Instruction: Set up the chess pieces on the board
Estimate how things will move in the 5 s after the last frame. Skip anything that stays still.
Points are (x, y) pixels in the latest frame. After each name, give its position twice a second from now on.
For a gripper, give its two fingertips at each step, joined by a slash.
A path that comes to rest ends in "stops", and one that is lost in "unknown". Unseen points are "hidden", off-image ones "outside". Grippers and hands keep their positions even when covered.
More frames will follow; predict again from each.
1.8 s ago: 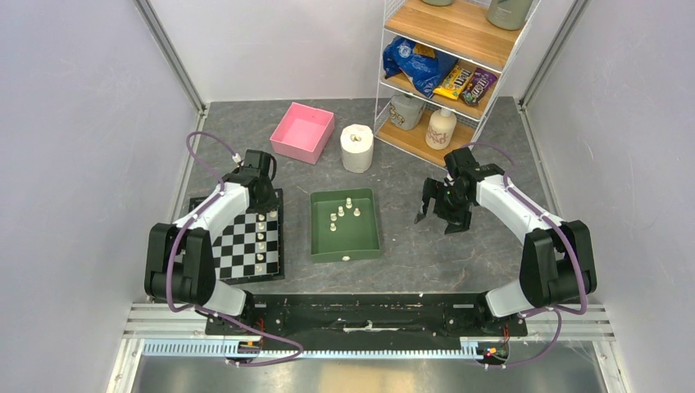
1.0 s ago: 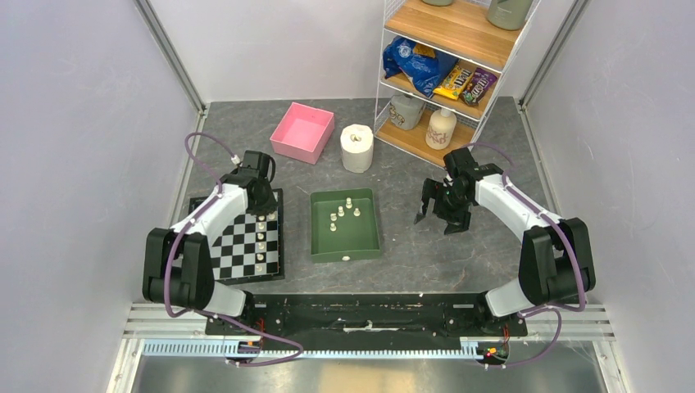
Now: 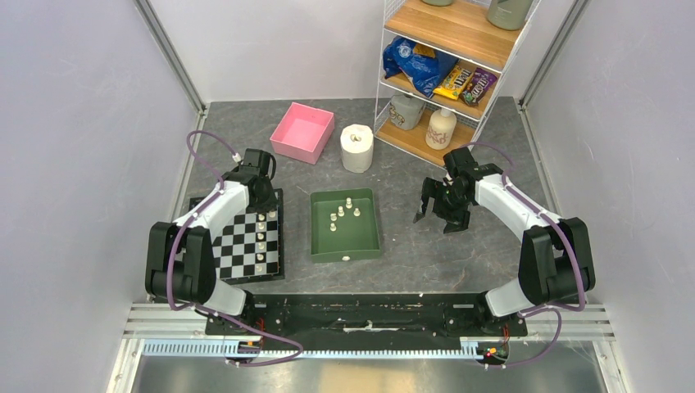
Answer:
robot's left gripper: (270, 209)/(271, 209) (271, 210)/(272, 209) (269, 211)/(272, 210) (264, 211)/(275, 207) (296, 195)/(309, 192) (335, 200)/(348, 200) (339, 205)/(352, 206) (342, 197)/(355, 198) (336, 203)/(349, 203) (334, 208)/(345, 208) (337, 208)/(345, 209)

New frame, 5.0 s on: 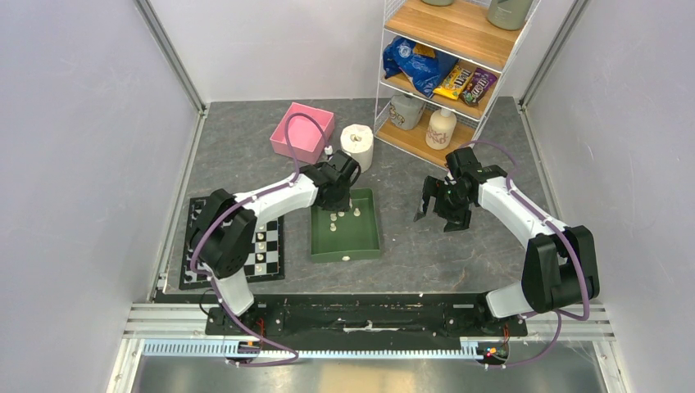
white chess piece: (341, 211) (341, 211) (341, 208) hidden hidden hidden (271, 225) stops
robot's left gripper: (337, 208)/(345, 209) (340, 209)/(344, 209) (341, 206)/(342, 206) (316, 196)/(317, 196) (271, 215)/(273, 215) (270, 224)/(271, 224) (269, 222)/(271, 221) (270, 220)/(271, 220) (266, 224)/(274, 221) (269, 203)/(283, 198) (339, 197)/(354, 196)

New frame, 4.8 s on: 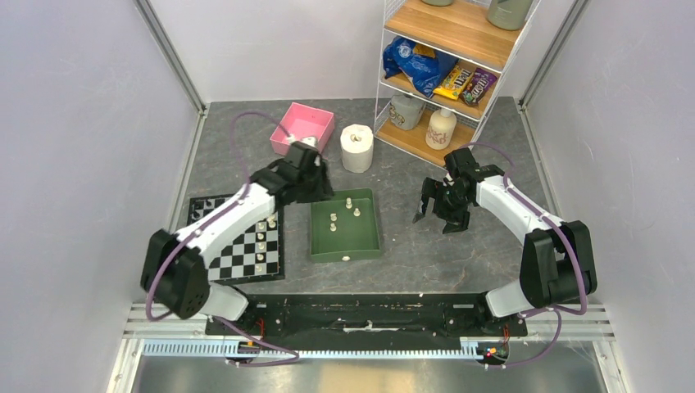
white chess piece: (349, 203) (349, 203) (349, 203) (349, 203) hidden hidden hidden hidden (271, 236) stops
robot's left gripper: (317, 195)/(333, 194) (341, 197)/(357, 197) (344, 199)/(356, 198) (346, 201)/(353, 200) (349, 201)/(351, 201) (343, 197)/(345, 197) (301, 200)/(303, 200) (274, 228)/(276, 227) (271, 233)/(273, 233) (271, 232)/(273, 231) (266, 236)/(275, 231)

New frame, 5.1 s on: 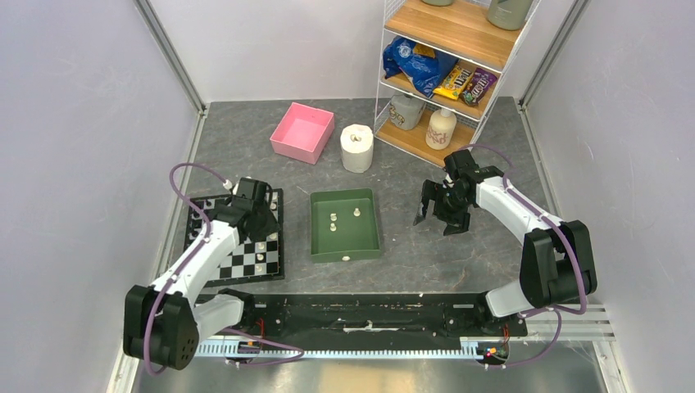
robot's left gripper: (266, 234)/(276, 228) (280, 204)/(292, 199) (340, 205)/(353, 204) (357, 206)/(368, 206) (354, 208)/(363, 209) (357, 209)/(360, 209) (356, 206)/(356, 206) (339, 198)/(339, 198) (291, 207)/(291, 207) (273, 237)/(273, 237) (272, 242)/(272, 242)

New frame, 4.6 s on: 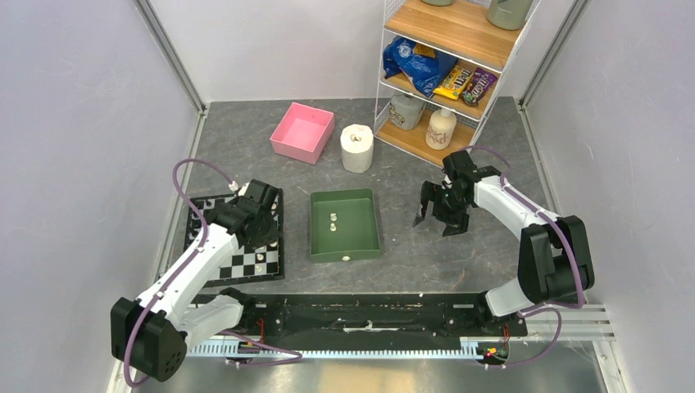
robot's left gripper: (272, 240)/(272, 240) (271, 242)/(271, 242) (271, 242)/(271, 242) (266, 244)/(276, 240) (284, 208)/(297, 203) (332, 209)/(347, 208) (331, 213)/(346, 212) (329, 215)/(343, 214) (329, 213)/(338, 212) (333, 214)/(334, 214) (332, 208)/(332, 208)

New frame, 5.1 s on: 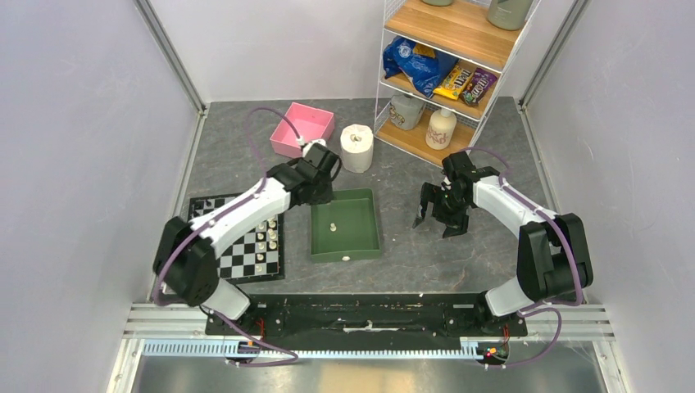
robot's left gripper: (327, 198)/(327, 198) (287, 232)/(287, 232) (273, 250)/(273, 250) (273, 251)/(273, 251) (273, 253)/(273, 253) (271, 253)/(271, 253) (271, 252)/(271, 252) (268, 256)/(278, 250) (273, 228)/(285, 221) (327, 215)/(340, 214) (332, 223)/(345, 223)

